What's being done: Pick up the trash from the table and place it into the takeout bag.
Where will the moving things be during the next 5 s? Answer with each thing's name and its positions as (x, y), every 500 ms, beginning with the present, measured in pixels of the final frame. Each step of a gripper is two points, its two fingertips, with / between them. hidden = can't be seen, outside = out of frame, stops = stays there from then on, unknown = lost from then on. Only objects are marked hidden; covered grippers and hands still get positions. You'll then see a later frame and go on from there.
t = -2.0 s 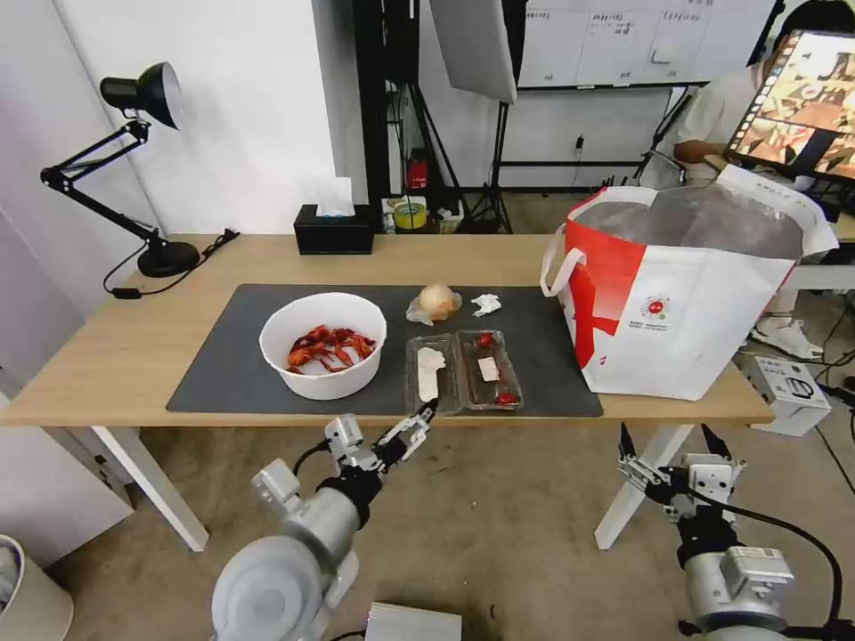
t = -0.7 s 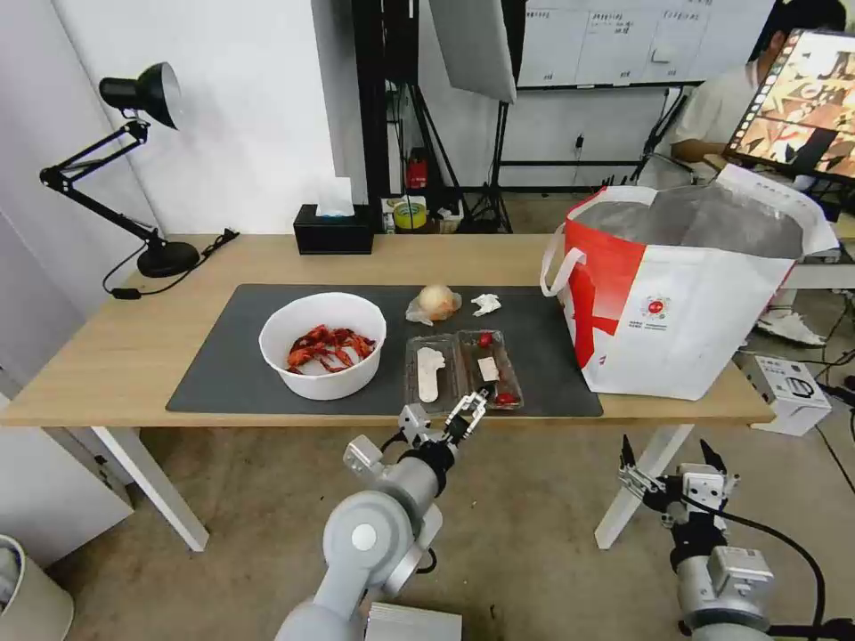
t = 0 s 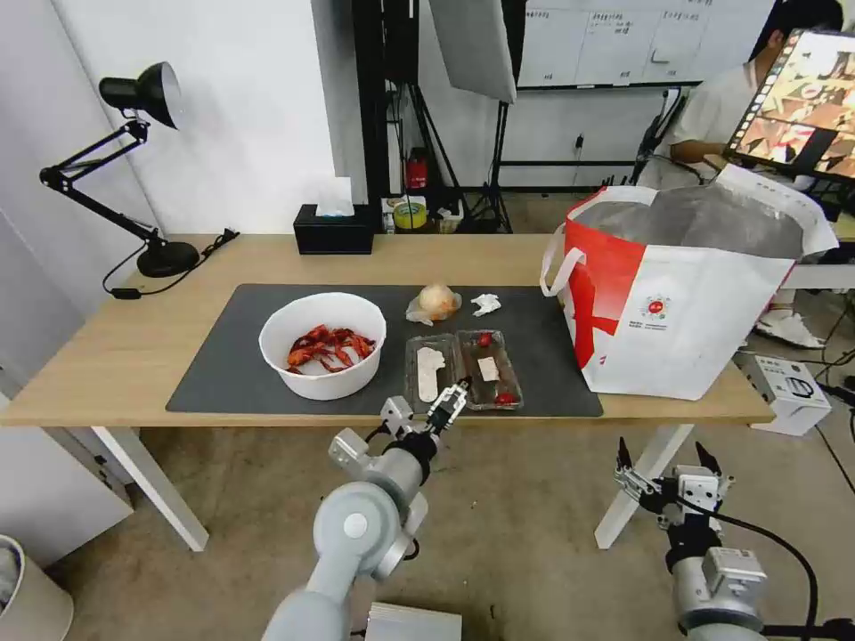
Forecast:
clear plastic clamshell box: (464, 373) (464, 370) (477, 367) (486, 365) (488, 366) (489, 367) (489, 367) (488, 367) (485, 367) (481, 369) (477, 368)
robot's left gripper: (445, 417)/(470, 378) (430, 405)/(455, 366) (436, 365)/(469, 333) (483, 380)/(530, 363) (461, 365)/(491, 368) (468, 374)/(468, 374) (477, 377)/(477, 377) (485, 384)/(485, 384) (486, 393)/(486, 393) stops
robot's right gripper: (698, 447)/(623, 442) (694, 452)/(619, 446) (692, 453)/(618, 447) (690, 453)/(616, 446) (628, 414)/(568, 403) (595, 374)/(555, 351) (542, 360)/(513, 331) (516, 370)/(488, 340) (506, 371)/(478, 340) (495, 372)/(473, 351) (485, 368)/(479, 363)

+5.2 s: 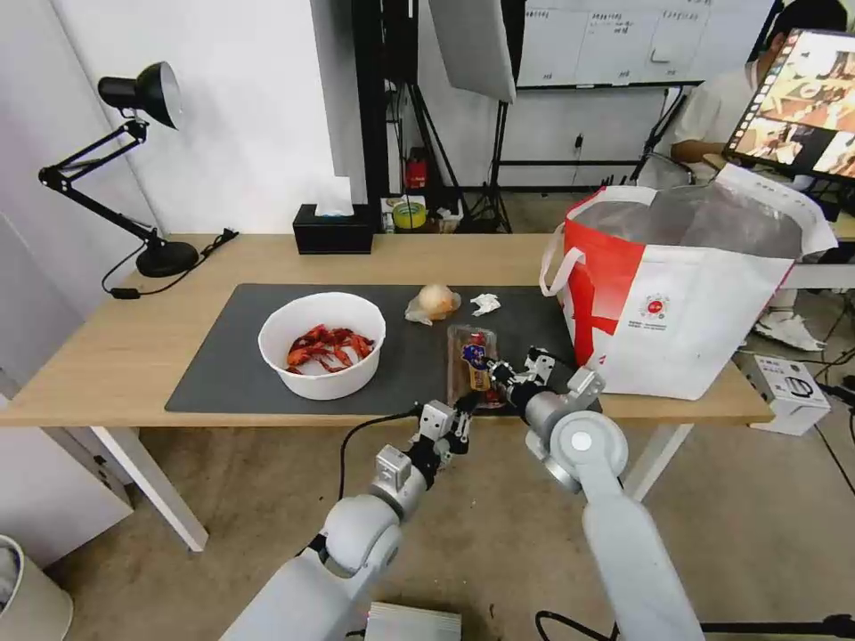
clear plastic clamshell box: (476, 367) (480, 369) (502, 375) (532, 364) (581, 321) (656, 233) (731, 144) (736, 168) (700, 218) hidden hidden
robot's left gripper: (478, 392)/(480, 393) (445, 377)/(475, 390) (388, 374)/(443, 391) (353, 392)/(411, 405) (295, 395)/(357, 405) (275, 398)/(339, 407) (267, 402)/(332, 409) (277, 402)/(344, 409) (269, 404)/(337, 409) (267, 404)/(335, 409) (256, 407)/(325, 412)
robot's right gripper: (483, 364)/(483, 364) (486, 367)/(485, 366) (515, 364)/(515, 364) (544, 360)/(543, 360) (574, 325)/(574, 325) (656, 235)/(656, 235) (758, 125)/(758, 125) (753, 159)/(753, 158) (718, 202)/(716, 197) (734, 214)/(719, 179) (719, 159)/(657, 143)

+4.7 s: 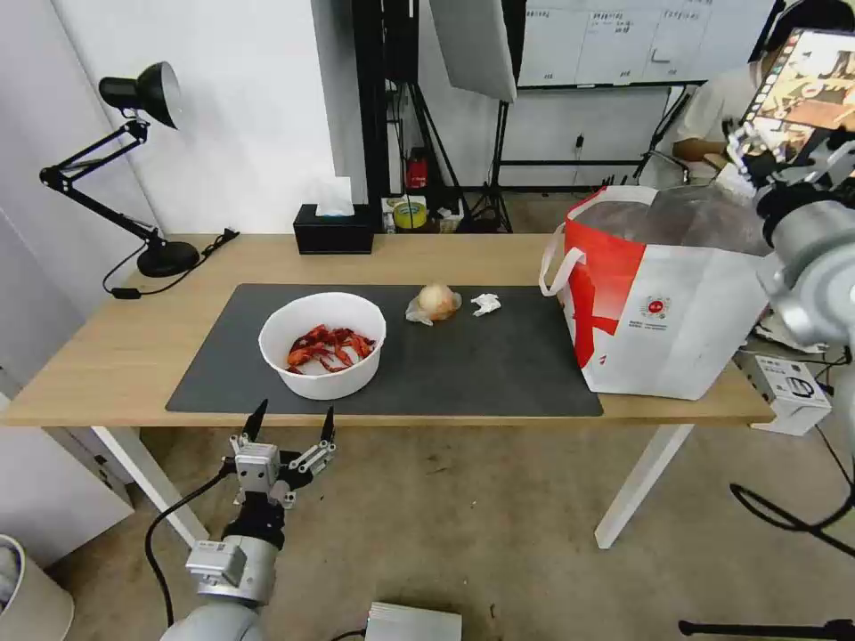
robot's left gripper: (262, 404)/(331, 409) (254, 410)/(323, 414) (252, 419)/(319, 420) (236, 427)/(301, 427) (239, 436)/(303, 437) (234, 440)/(299, 439) (225, 443)/(292, 440) (216, 449)/(286, 443) (215, 449)/(285, 443) stops
robot's right gripper: (753, 149)/(723, 104) (686, 213)/(618, 208) (661, 330)/(592, 327) (612, 403)/(547, 402) (596, 422)/(530, 421) (577, 406)/(514, 408) (546, 355)/(492, 360) (531, 301)/(482, 303) (513, 280)/(467, 280) (505, 294)/(461, 295) (504, 300)/(468, 300)

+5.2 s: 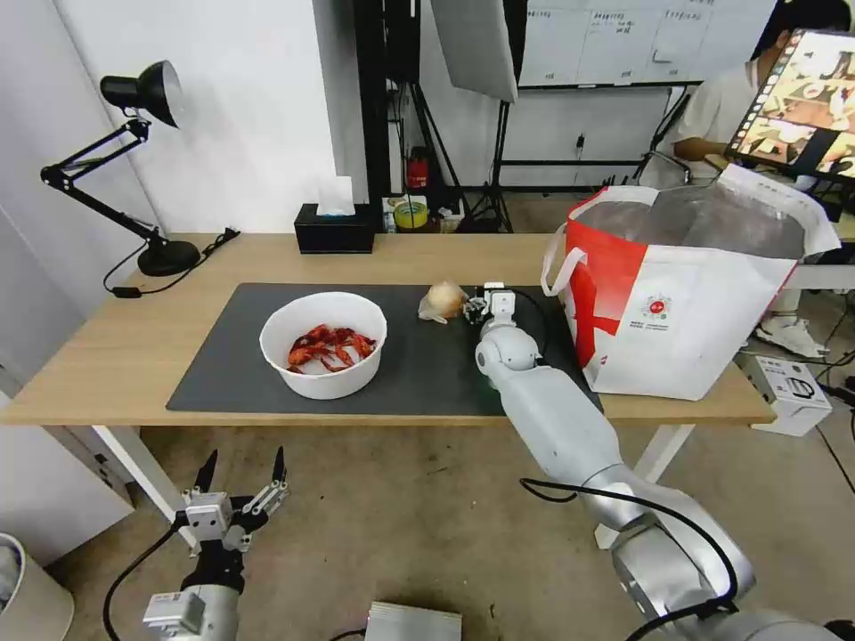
crumpled white tissue: (484, 304) hidden (484, 287) (472, 274) (501, 256) (619, 198) (777, 112) (746, 134) (711, 171) hidden hidden
robot's left gripper: (214, 455)/(282, 450) (215, 456)/(283, 450) (214, 457)/(283, 451) (212, 456)/(281, 450) (216, 454)/(283, 449) (230, 440)/(293, 438) (246, 426)/(309, 426) (252, 423)/(316, 425) (239, 421)/(302, 422) stops
robot's right gripper: (501, 301)/(472, 300) (490, 300)/(487, 300) (489, 295)/(489, 295) (468, 276)/(468, 276) (482, 248)/(481, 248) (608, 219)/(608, 219) (786, 107)/(786, 107) (735, 131)/(735, 131) (697, 213)/(676, 212) (720, 221)/(662, 217) (728, 146)/(647, 153)

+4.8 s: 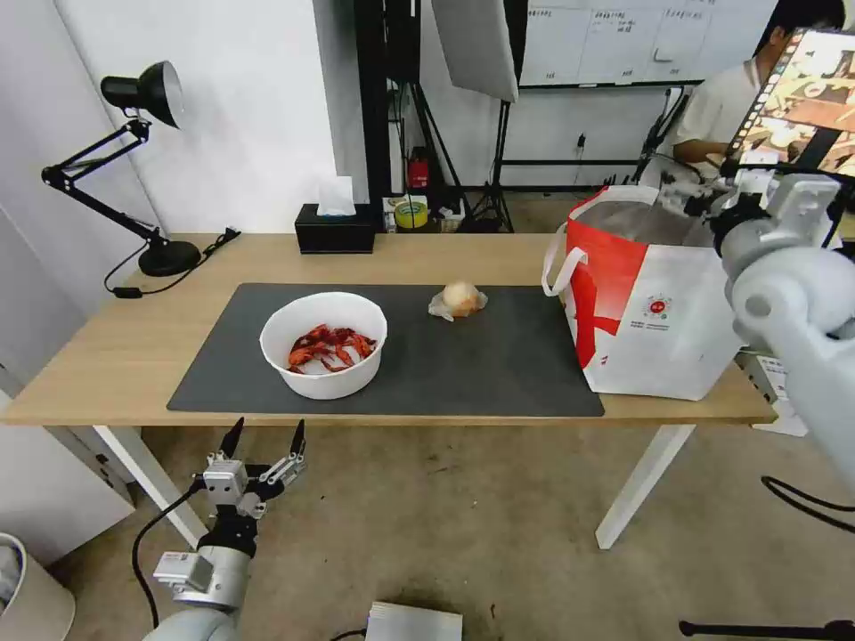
robot's left gripper: (240, 422)/(303, 423) (234, 426)/(297, 426) (229, 434)/(292, 435) (238, 446)/(301, 448) (252, 430)/(316, 431) (255, 432)/(318, 433) (251, 440)/(315, 440) (236, 447)/(301, 444) (223, 452)/(289, 448) (224, 458)/(289, 451) (224, 459)/(289, 453)
robot's right gripper: (739, 173)/(666, 171) (718, 167)/(630, 184) (690, 308)/(609, 314) (632, 414)/(562, 415) (589, 419)/(520, 422) (586, 422)/(517, 426) (568, 374)/(508, 377) (530, 341)/(477, 345) (513, 284)/(464, 287) (498, 261)/(453, 263) (480, 279)/(438, 282)

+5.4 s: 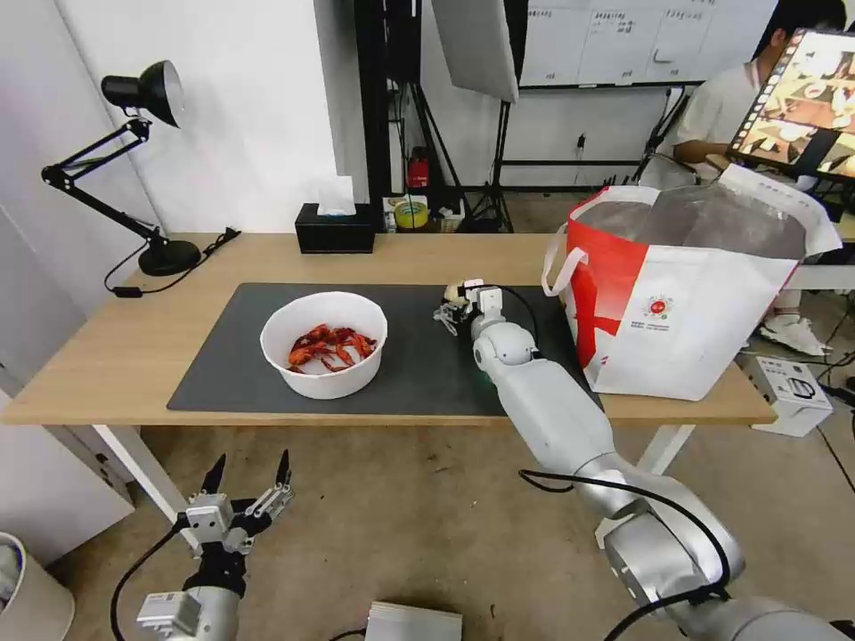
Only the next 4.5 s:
bun in plastic wrap: (457, 301) (457, 293) (458, 286) (473, 301) (531, 338) (644, 309) (713, 228) (767, 139) (695, 187) hidden
robot's left gripper: (222, 460)/(287, 453) (220, 461)/(285, 454) (209, 459)/(275, 452) (201, 455)/(267, 449) (214, 454)/(278, 448) (226, 455)/(289, 451) (229, 455)/(294, 453) (228, 452)/(293, 450) (243, 448)/(310, 448) (241, 448)/(307, 447)
robot's right gripper: (479, 296)/(445, 301) (467, 294)/(455, 296) (458, 283)/(455, 283) (469, 301)/(467, 302) (527, 333)/(524, 334) (635, 311)/(632, 311) (730, 192)/(726, 192) (758, 136)/(754, 136) (689, 194)/(687, 193) (702, 213)/(667, 207)

